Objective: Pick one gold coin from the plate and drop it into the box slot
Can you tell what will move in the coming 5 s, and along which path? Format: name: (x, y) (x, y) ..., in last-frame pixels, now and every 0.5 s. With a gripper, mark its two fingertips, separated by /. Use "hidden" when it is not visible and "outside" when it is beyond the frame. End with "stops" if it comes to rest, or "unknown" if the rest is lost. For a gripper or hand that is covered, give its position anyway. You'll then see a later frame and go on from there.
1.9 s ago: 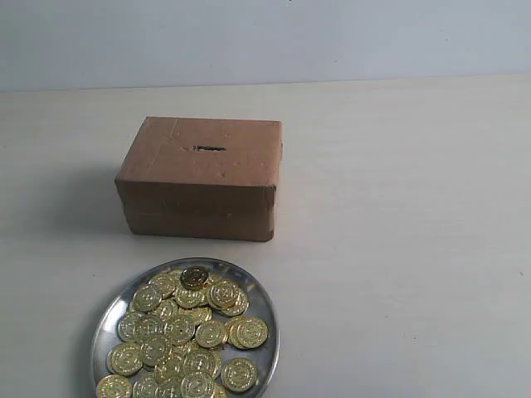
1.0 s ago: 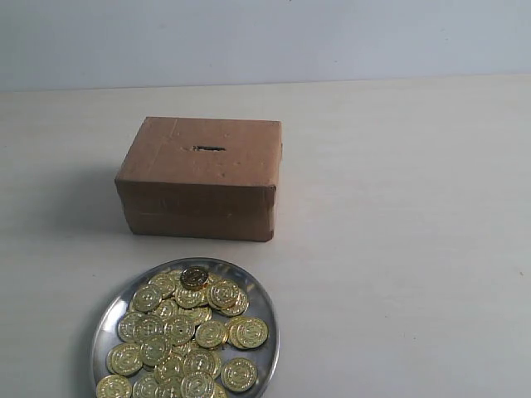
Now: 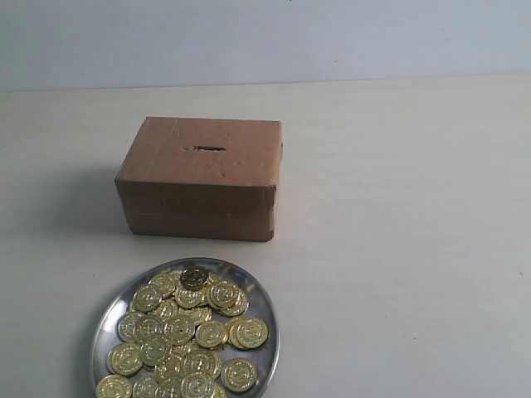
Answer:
robot's right gripper: outside (491, 189)/(491, 189) (365, 244)/(365, 244) (250, 344)/(252, 341) (188, 369)/(207, 317) outside/(196, 350) outside/(204, 363) outside/(202, 363) outside/(198, 363) outside/(200, 367) outside/(204, 371)

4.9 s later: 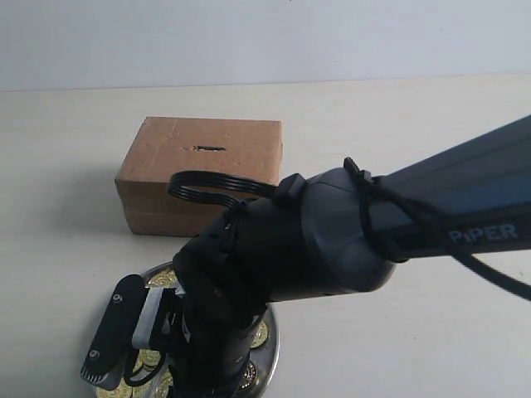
robot's right gripper: outside/(203, 370) outside/(201, 376) outside/(201, 373) outside/(199, 375) (188, 396)/(193, 377) outside/(201, 360) (187, 394)/(196, 349) (183, 387)/(203, 347) (183, 385)/(202, 348) (179, 387)/(205, 346) (180, 387)/(207, 346)

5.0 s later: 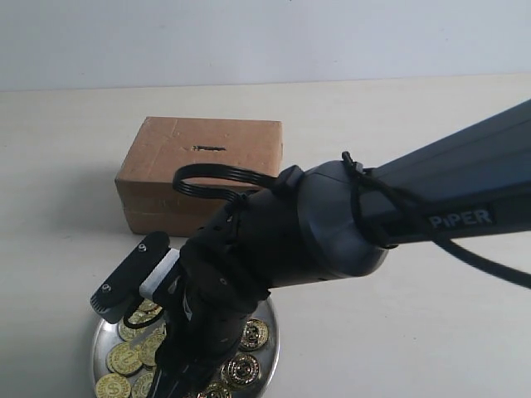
robot's left gripper: outside outside outside outside outside outside outside (16, 233)/(16, 232) (119, 285)/(119, 285) (172, 278)/(176, 273) (168, 284)/(186, 262)
robot's right gripper: (180, 387)/(207, 346) (183, 385)/(206, 349) (187, 380)/(208, 343) (196, 386)/(202, 340) (190, 375)/(196, 328) (179, 385)/(188, 337) (146, 323)/(161, 266) (148, 312)/(164, 253) (186, 305)/(196, 249) (189, 304)/(199, 247) (180, 299)/(191, 243)

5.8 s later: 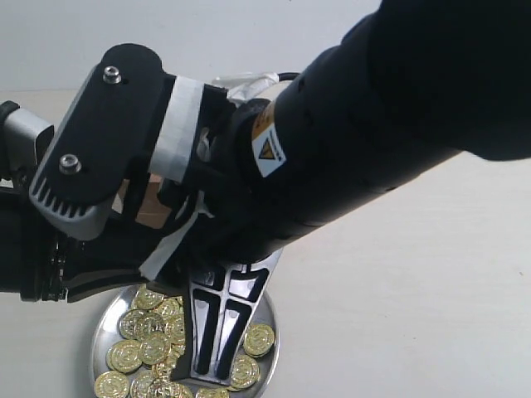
gold coin: hidden hidden (156, 207) (136, 133) hidden hidden hidden hidden hidden hidden hidden
robot's left gripper: (185, 271)/(191, 263) (192, 260)/(193, 259) (172, 219)/(173, 219) (161, 108)/(162, 110) (205, 120)/(205, 122) (218, 141)/(218, 142) (214, 139)/(214, 140) (215, 142)/(215, 144) (216, 133)/(214, 149) (215, 118)/(215, 143) (210, 51)/(210, 52)
robot's right gripper: (158, 295)/(174, 239) (158, 292)/(174, 234) (219, 304)/(241, 227) (260, 320)/(286, 256) (253, 334)/(281, 269) (259, 348)/(287, 282) (261, 352)/(289, 285) (261, 352)/(289, 285) (261, 353)/(290, 286) (261, 353)/(290, 286) (259, 314)/(266, 300)

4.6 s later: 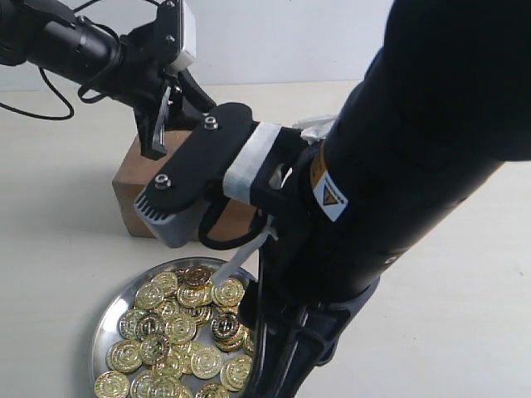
robot's left gripper: (214, 104)/(215, 126) (205, 38)/(205, 39) (149, 40)/(149, 41) (81, 38)/(82, 39) (30, 37)/(30, 38) outside (1, 354)/(2, 355) outside outside outside outside
robot's right gripper: (261, 353)/(290, 286) (259, 291)/(260, 289) (280, 108)/(280, 107) (410, 52)/(411, 52) (484, 2)/(485, 2) outside outside outside outside outside outside

